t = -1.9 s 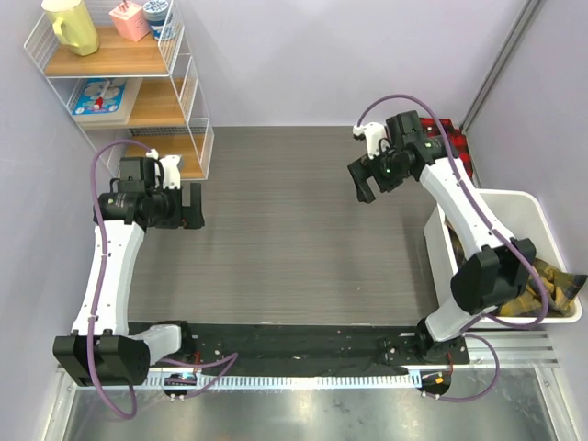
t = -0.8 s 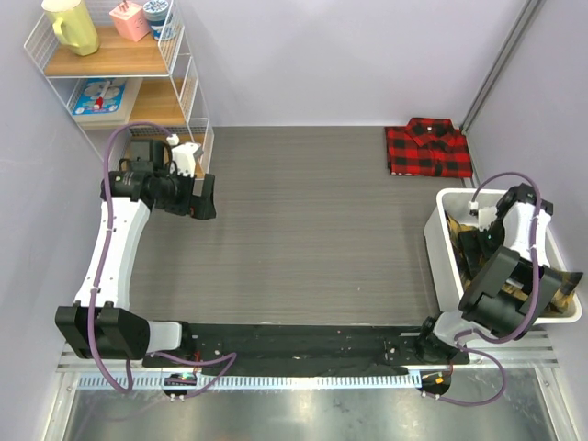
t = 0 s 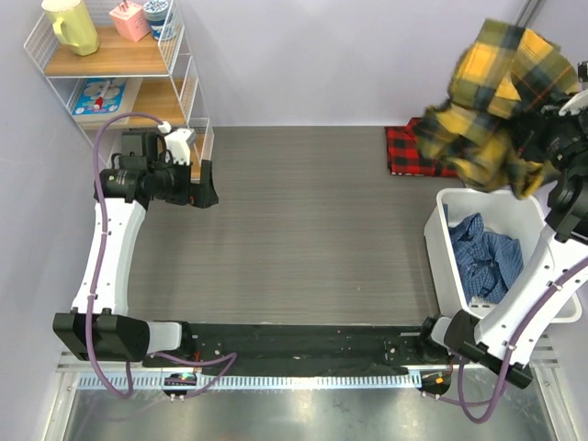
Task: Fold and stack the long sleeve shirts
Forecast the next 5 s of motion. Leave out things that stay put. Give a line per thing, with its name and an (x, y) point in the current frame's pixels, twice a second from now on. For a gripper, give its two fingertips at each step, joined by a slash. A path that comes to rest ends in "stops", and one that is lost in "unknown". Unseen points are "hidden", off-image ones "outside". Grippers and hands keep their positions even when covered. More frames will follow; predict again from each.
yellow plaid shirt: (499, 108) (302, 192) (291, 206) (282, 219) (278, 220) (282, 202) (299, 202) (296, 220) (295, 231) (294, 229) (300, 225)
robot's left gripper: (187, 193)/(218, 198) (172, 192)/(205, 195) (204, 231)/(229, 243) (241, 194)/(262, 204) (239, 199)/(239, 200) (190, 129)/(190, 129) (142, 136)/(143, 136) (224, 153)/(224, 153) (234, 148)/(234, 149) (233, 143)/(233, 143) (219, 122)/(219, 123)
robot's right gripper: (509, 118)/(509, 118) (318, 188)/(339, 170) (340, 220)/(362, 205) (332, 204)/(345, 199) (352, 194)/(352, 194) (384, 118)/(384, 118) (403, 167)/(403, 167) (380, 207)/(403, 194) (316, 213)/(328, 198) (303, 222)/(312, 209) (325, 187)/(325, 187)

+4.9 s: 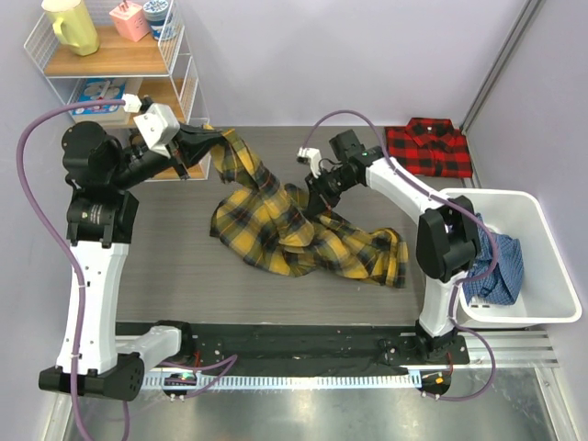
yellow plaid shirt: (293, 226) (317, 222) (325, 225) (316, 232) (310, 235) (308, 241) (304, 249) (304, 250) (303, 250) (302, 250) (311, 210)
robot's left gripper: (224, 132)/(224, 133) (298, 190)/(298, 194) (254, 201)/(262, 215) (219, 280)/(221, 286) (239, 191)/(250, 216) (235, 238)/(242, 252) (234, 229)/(249, 256) (241, 187)/(250, 207) (246, 213)/(247, 230) (234, 228)/(234, 228) (209, 170)/(210, 170)
robot's right gripper: (309, 213)/(309, 213) (366, 140)/(366, 140) (385, 164)/(385, 164) (401, 190)/(401, 190) (398, 221)/(398, 221) (395, 222)/(395, 222) (390, 212)/(390, 212) (389, 203)/(389, 203) (390, 204)/(390, 204) (392, 203)/(392, 203) (402, 149)/(402, 149)

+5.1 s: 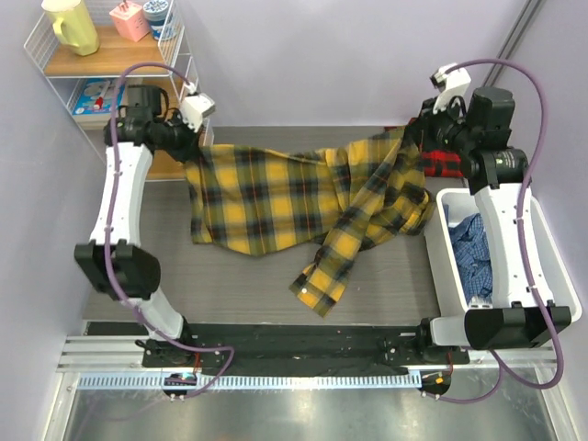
yellow plaid shirt: (311, 205) (310, 175) (324, 148) (326, 214) (295, 218) (301, 258) (298, 260) stops
robot's left gripper: (200, 153)/(201, 153) (166, 126)/(167, 126) (91, 113)/(92, 113) outside (54, 57)/(55, 58) (189, 172)/(195, 176) (195, 190)/(215, 206) (201, 237)/(215, 247) (193, 230)/(211, 240) (198, 216)/(218, 228) (198, 215)/(219, 227)
robot's right gripper: (407, 129)/(407, 129) (427, 98)/(427, 98) (486, 75)/(486, 75) outside (534, 14)/(534, 14) (396, 139)/(409, 138) (382, 162)/(404, 155) (377, 237)/(389, 234) (374, 230)/(391, 224) (369, 251)/(388, 249) (369, 259)/(388, 260)

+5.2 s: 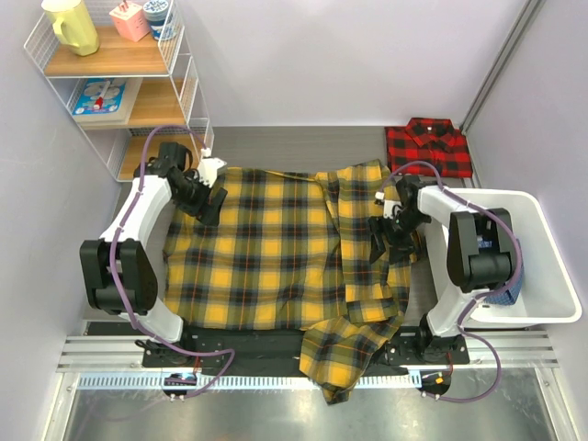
yellow plaid shirt: (294, 261) (294, 261) (294, 260) (295, 260) (295, 259) (295, 258) (295, 257) (295, 261) (294, 268) (294, 275) (294, 278)
robot's left gripper: (198, 210)/(218, 223) (198, 209)/(219, 222) (212, 159)/(227, 176) (227, 156)/(231, 168) (218, 166)/(220, 177) (214, 169)/(214, 175) (213, 178)/(213, 178) (201, 160)/(201, 160) (193, 187)/(193, 188) (192, 228)/(192, 229) (194, 251)/(197, 259)
robot's right gripper: (371, 262)/(389, 263) (371, 261)/(379, 262) (378, 185)/(378, 185) (377, 167)/(377, 167) (380, 152)/(380, 152) (383, 143)/(383, 143) (383, 142)/(383, 142) (399, 134)/(399, 134) (403, 167)/(403, 167) (399, 223)/(399, 223) (389, 258)/(389, 258)

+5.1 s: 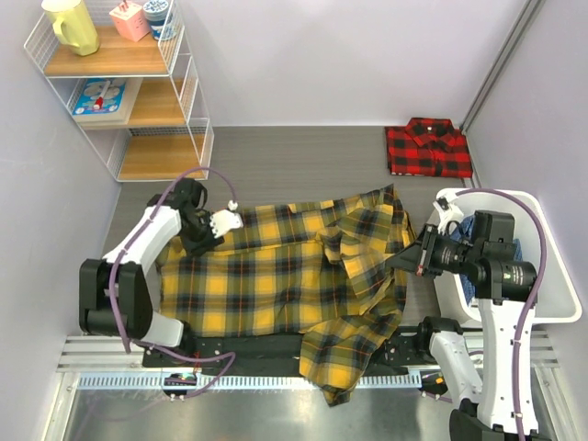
robot's left gripper: (197, 244)/(201, 255) (227, 195)/(242, 227) (276, 204)/(286, 237) (315, 218)/(321, 249) (307, 255)/(307, 256) (287, 287)/(287, 288) (285, 294)/(284, 295) (296, 255)/(296, 260) (262, 229)/(272, 246) (278, 269)/(282, 297) (286, 272)/(287, 297)
robot's right gripper: (388, 260)/(388, 260) (380, 245)/(380, 245) (339, 240)/(339, 240) (324, 227)/(324, 227) (351, 198)/(364, 196) (369, 194)/(376, 194) (373, 214)/(380, 214) (367, 209)/(377, 207) (338, 224)/(349, 220) (333, 240)/(343, 237) (333, 241)/(343, 238)

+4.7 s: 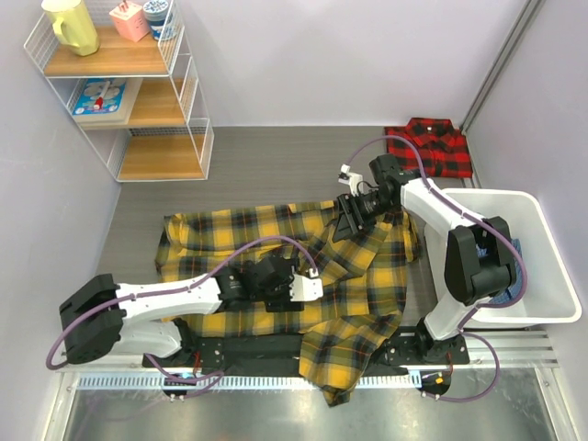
robot's left gripper: (285, 270)/(288, 297) (283, 276)/(284, 286) (279, 249)/(279, 250) (241, 233)/(241, 233) (276, 270)/(276, 270) (309, 247)/(308, 247) (259, 207)/(259, 207) (221, 221)/(221, 221) (204, 224)/(204, 224) (181, 224)/(195, 225) (181, 243)/(193, 245)
robot's right gripper: (333, 240)/(343, 238) (334, 242)/(343, 239) (337, 234)/(348, 231) (344, 221)/(352, 218) (328, 228)/(331, 227) (329, 259)/(332, 257) (333, 249)/(343, 243) (343, 240)/(356, 233) (349, 233)/(362, 226) (356, 219)/(369, 212) (353, 232)/(365, 225)

